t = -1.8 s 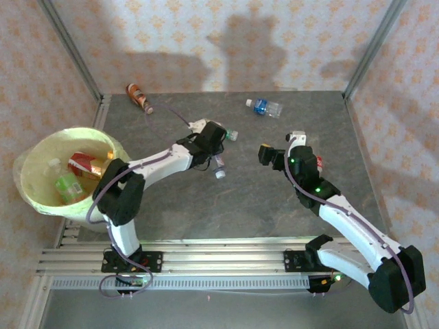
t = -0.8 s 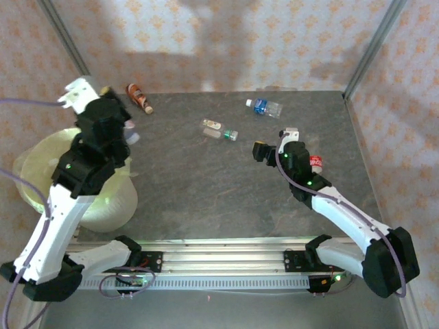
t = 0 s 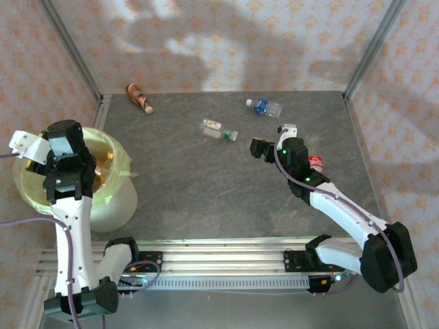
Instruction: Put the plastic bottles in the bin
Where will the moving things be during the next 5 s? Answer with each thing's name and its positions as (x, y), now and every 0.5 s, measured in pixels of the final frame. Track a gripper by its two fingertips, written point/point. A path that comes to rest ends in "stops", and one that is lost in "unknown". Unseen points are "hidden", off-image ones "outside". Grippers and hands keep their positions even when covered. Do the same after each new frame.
red-label cola bottle: (313, 160) (313, 160) (313, 160) (313, 160) (313, 160) (313, 160) (313, 160) (313, 161) (307, 157) (277, 140) (243, 137)
robot's left gripper: (30, 160)/(38, 142) (29, 164)/(35, 132) (56, 137)/(68, 108) (78, 131)/(94, 107) (83, 145)/(98, 120) (128, 116)/(146, 99) (165, 111)/(186, 98) (155, 112)/(177, 99) (158, 114)/(180, 102) (190, 116)/(209, 108) (209, 117)/(225, 111)
robot's right gripper: (256, 139)/(280, 140) (256, 139)/(280, 141) (255, 137)/(279, 139) (257, 135)/(279, 139) (258, 135)/(281, 139) (278, 120)/(301, 129) (301, 146)/(324, 154) (301, 159)/(320, 164) (304, 161)/(316, 164) (267, 141)/(276, 142) (234, 142)/(240, 140)

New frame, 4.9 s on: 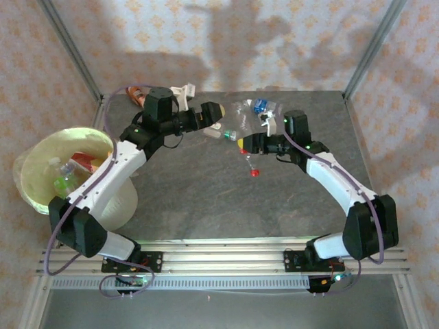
small purple-label bottle: (71, 175) (71, 175) (71, 175) hidden hidden hidden hidden hidden (81, 182) (82, 184) (84, 187)
red-label cola bottle: (246, 137) (233, 136) (220, 133) (173, 119) (124, 113) (104, 127) (85, 141) (79, 147) (77, 151) (78, 157) (82, 164)
robot's left gripper: (207, 117)/(223, 111) (218, 116)/(233, 113) (222, 116)/(231, 114) (171, 100)/(184, 96) (68, 94)/(86, 86) (26, 120)/(42, 110) (43, 132)/(56, 119) (55, 151)/(73, 126) (37, 128)/(60, 102) (36, 136)/(58, 111) (41, 146)/(61, 121)
robot's right gripper: (240, 142)/(247, 141) (221, 143)/(225, 141) (218, 143)/(225, 140) (226, 135)/(241, 128) (234, 127)/(254, 123) (235, 127)/(256, 124) (236, 127)/(257, 124) (235, 128)/(256, 127) (232, 127)/(252, 127) (232, 128)/(252, 128) (229, 128)/(249, 129)

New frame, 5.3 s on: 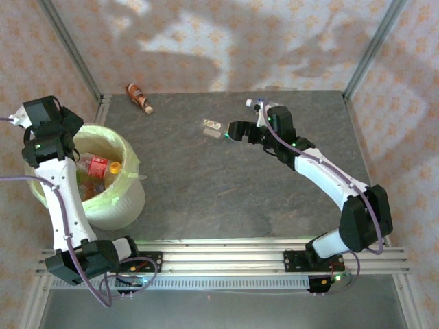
clear bottle with green neck: (219, 131) (219, 131) (219, 131) (219, 131) (219, 131) (218, 132) (214, 136) (205, 124) (178, 111) (124, 114) (111, 131)
robot's left gripper: (44, 145)/(65, 120) (62, 129)/(81, 103) (129, 92)/(156, 78) (190, 94)/(215, 88) (201, 125)/(219, 112) (204, 135)/(217, 122) (206, 135)/(215, 128) (198, 118)/(210, 112) (173, 100)/(187, 93) (96, 107)/(112, 97) (62, 142)/(75, 129)
robot's right gripper: (230, 127)/(250, 128) (245, 119)/(266, 122) (255, 115)/(275, 122) (268, 121)/(290, 130) (277, 127)/(301, 135) (281, 131)/(306, 139) (278, 133)/(302, 141) (256, 128)/(275, 131) (249, 124)/(268, 126) stops

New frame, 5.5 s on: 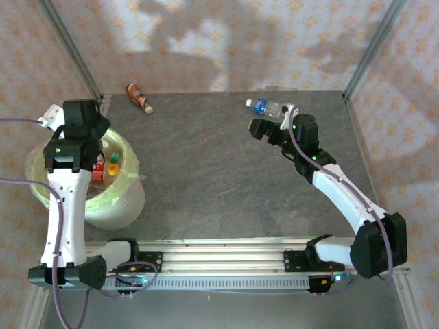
blue-label water bottle: (265, 108) (265, 108) (265, 108) (265, 107) (265, 105) (266, 106) (268, 111) (270, 112) (261, 112) (242, 120) (236, 122)
robot's left gripper: (69, 146)/(90, 120) (92, 126)/(110, 103) (154, 108)/(175, 95) (178, 111)/(200, 101) (174, 127)/(197, 117) (175, 129)/(198, 119) (177, 130)/(199, 121) (202, 127)/(223, 120) (229, 118)/(243, 115) (240, 124)/(254, 119) (242, 123)/(250, 120)
robot's right gripper: (253, 122)/(272, 125) (255, 116)/(276, 121) (272, 104)/(291, 103) (268, 114)/(282, 105) (268, 114)/(280, 103) (263, 111)/(272, 100) (265, 117)/(273, 109) (267, 118)/(278, 112) (252, 130)/(261, 128) (237, 138)/(244, 135) (235, 142)/(243, 138)

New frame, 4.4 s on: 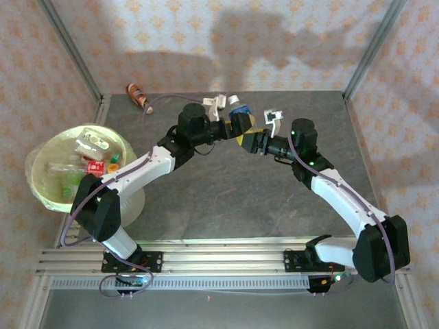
blue-label water bottle: (242, 119) (239, 122) (224, 124) (148, 115) (62, 137) (59, 154) (56, 170) (55, 177) stops
robot's left gripper: (240, 124)/(253, 119) (243, 123)/(252, 120) (222, 121)/(233, 117) (142, 107)/(161, 101) (41, 147)/(60, 133) (47, 179)/(64, 162) (43, 188)/(67, 161) (58, 181)/(82, 157) (73, 170)/(96, 146) (114, 125)/(134, 108) (180, 93)/(208, 83)
robot's right gripper: (238, 136)/(245, 134) (236, 141)/(243, 138) (235, 141)/(248, 136) (249, 131)/(270, 135) (249, 126)/(270, 130) (247, 122)/(268, 126) (246, 123)/(267, 126) (245, 122)/(267, 125) (245, 123)/(266, 126) (251, 121)/(273, 124) (266, 123)/(290, 128)

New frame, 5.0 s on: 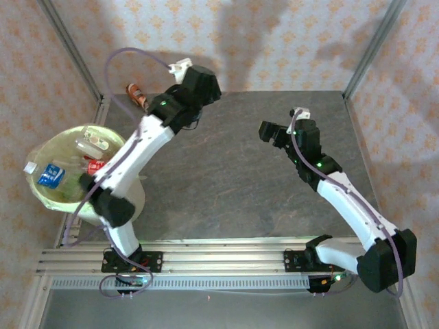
small purple-label bottle: hidden (93, 187) (93, 187) (91, 187) (83, 188) (79, 189) (78, 189) (78, 189) (78, 189) hidden hidden
red-label cola bottle: (83, 170) (83, 170) (83, 170) (81, 170) (73, 170) (69, 170) stops
clear bottle with green neck: (96, 147) (96, 147) (96, 147) (94, 147) (85, 147) (81, 147) stops
blue-label water bottle: (57, 178) (57, 178) (57, 178) (55, 179) (46, 181) (41, 182) stops
brown coffee bottle: (139, 98) (139, 98) (139, 98) (139, 98) (139, 98) (139, 98) (138, 98) (143, 96) (171, 88) (169, 83) (119, 85)
white bin with green liner: (85, 177) (85, 177) (85, 177) (83, 177) (76, 178) (72, 178) stops
green-label bottle: (72, 182) (72, 182) (72, 182) (70, 182) (63, 185) (59, 186) stops
orange-capped bottle: hidden (110, 176) (110, 176) (108, 176) (99, 176) (95, 176) (93, 176) (93, 176) (93, 176) (93, 176) hidden
red and gold label bottle: (95, 163) (95, 163) (95, 163) (93, 163) (85, 164) (81, 164) stops
robot's left gripper: (180, 93)/(207, 83) (187, 105)/(208, 96) (179, 107)/(197, 97) (159, 108)/(176, 98) (143, 110)/(160, 99) (145, 113)/(158, 102) (144, 112)/(152, 105) (147, 112)/(152, 108) (175, 102)/(182, 100) (183, 109)/(191, 106) (113, 124)/(122, 119)
robot's right gripper: (266, 123)/(290, 128) (273, 127)/(298, 132) (279, 128)/(305, 133) (280, 129)/(307, 133) (279, 131)/(305, 135) (275, 134)/(301, 138) (274, 135)/(299, 138) (275, 133)/(301, 137) (276, 131)/(302, 136) (275, 129)/(300, 134) (267, 128)/(291, 132)

